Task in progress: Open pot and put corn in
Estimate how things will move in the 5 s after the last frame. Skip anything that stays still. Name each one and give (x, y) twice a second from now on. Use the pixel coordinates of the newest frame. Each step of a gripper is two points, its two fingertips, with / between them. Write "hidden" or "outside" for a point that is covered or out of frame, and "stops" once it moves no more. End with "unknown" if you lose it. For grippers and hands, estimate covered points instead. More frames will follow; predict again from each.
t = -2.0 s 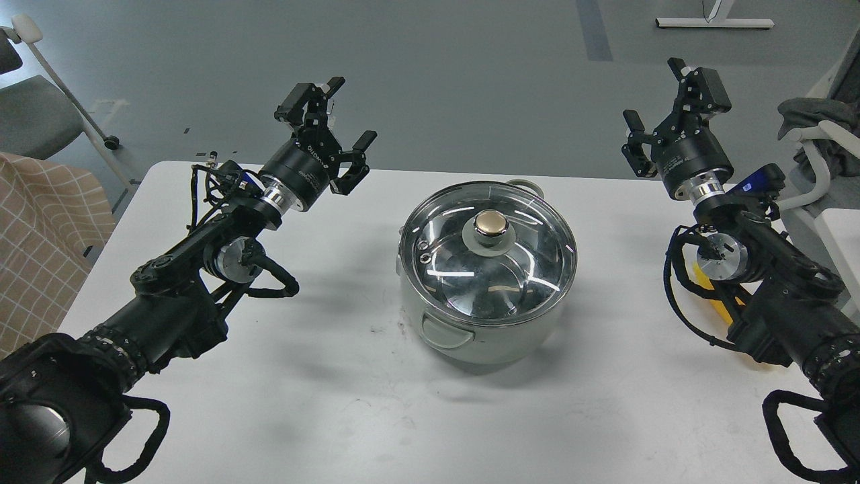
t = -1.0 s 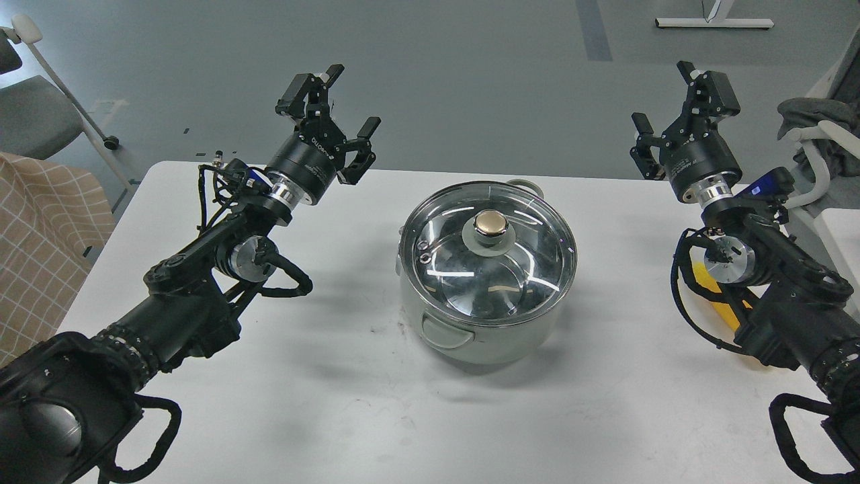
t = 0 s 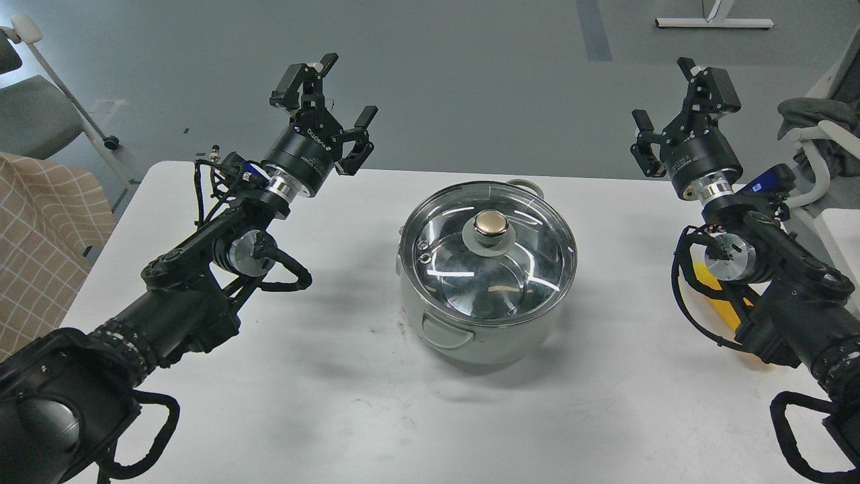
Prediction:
glass pot lid with gold knob: (489, 251) (489, 251) (489, 251) (489, 251) (489, 251) (489, 251) (499, 229) (384, 164) (275, 215) (237, 277) (240, 290)
robot's left gripper: (331, 59)/(371, 106) outside/(414, 23) (520, 117)/(484, 82) (530, 223)/(504, 171) (513, 242)/(490, 200) (507, 239)/(493, 215) (513, 217)/(508, 207) (401, 143)/(396, 132) (278, 201)/(270, 191) (241, 257)/(233, 249) (249, 277)/(237, 267)
robot's right gripper: (679, 63)/(636, 111) (728, 56)/(683, 106) (740, 72)/(695, 120) (744, 78)/(699, 126) (742, 81)/(697, 129) (740, 83)/(695, 130) (740, 84)/(695, 132) (748, 79)/(702, 127) (745, 89)/(701, 136) (740, 95)/(696, 141) (739, 95)/(696, 142)

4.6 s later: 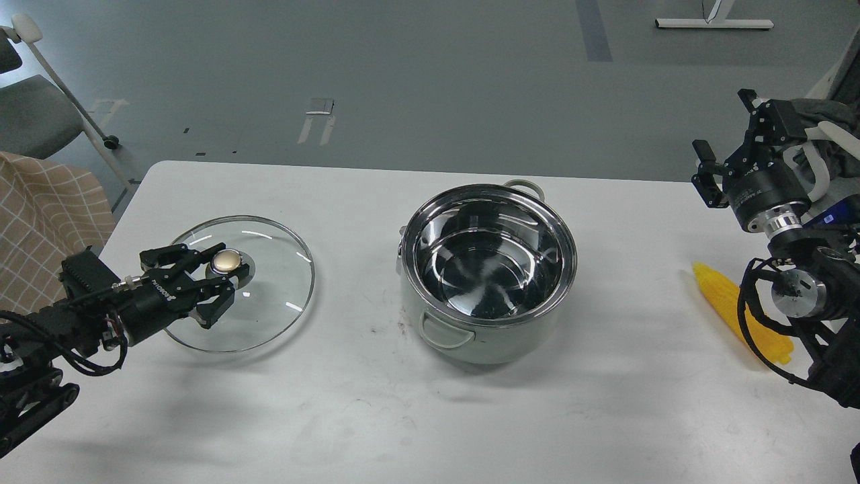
glass pot lid with gold knob: (238, 284) (241, 293) (245, 303) stops
yellow corn cob: (743, 313) (743, 313) (743, 313) (743, 313) (743, 313) (743, 313) (745, 300) (747, 286) (730, 210) (626, 173) (516, 206)
robot's left gripper: (243, 265)/(234, 258) (251, 281)/(237, 270) (257, 295)/(221, 267) (241, 231)/(199, 208) (250, 32)/(231, 56) outside/(277, 19) outside/(288, 22) outside/(291, 20) outside/(296, 20) stops
robot's right gripper: (739, 95)/(696, 142) (738, 96)/(695, 143) (737, 96)/(695, 143) (752, 87)/(708, 135) (729, 79)/(740, 117) (761, 238)/(813, 218) (736, 313)/(778, 294) (742, 321)/(745, 319) (743, 222)/(747, 219) (616, 169)/(619, 165) (525, 231)/(528, 226)

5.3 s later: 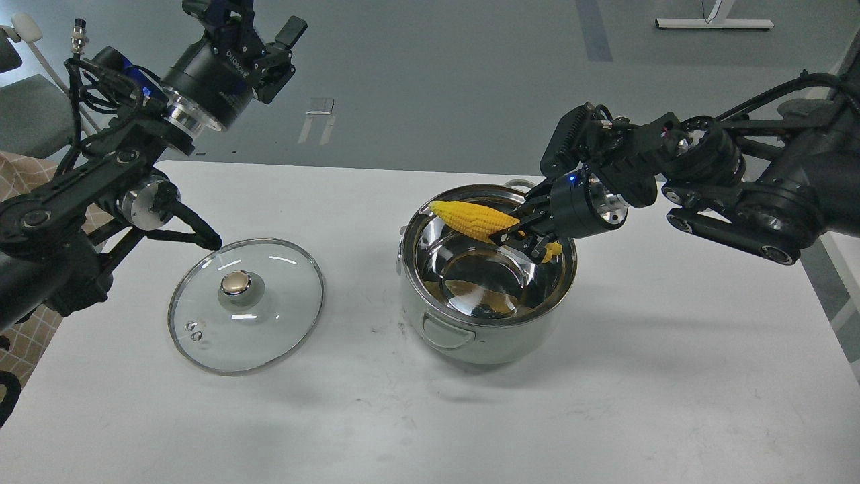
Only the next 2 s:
yellow corn cob: (493, 227) (489, 249) (488, 259) (486, 269) (485, 277)
robot's left gripper: outside/(298, 20) outside/(296, 17) outside/(295, 13) outside/(293, 14) outside/(314, 59)
robot's right gripper: (505, 243)/(508, 235) (498, 268)/(506, 250) (491, 281)/(513, 239) (486, 106)/(527, 86) outside/(664, 7)

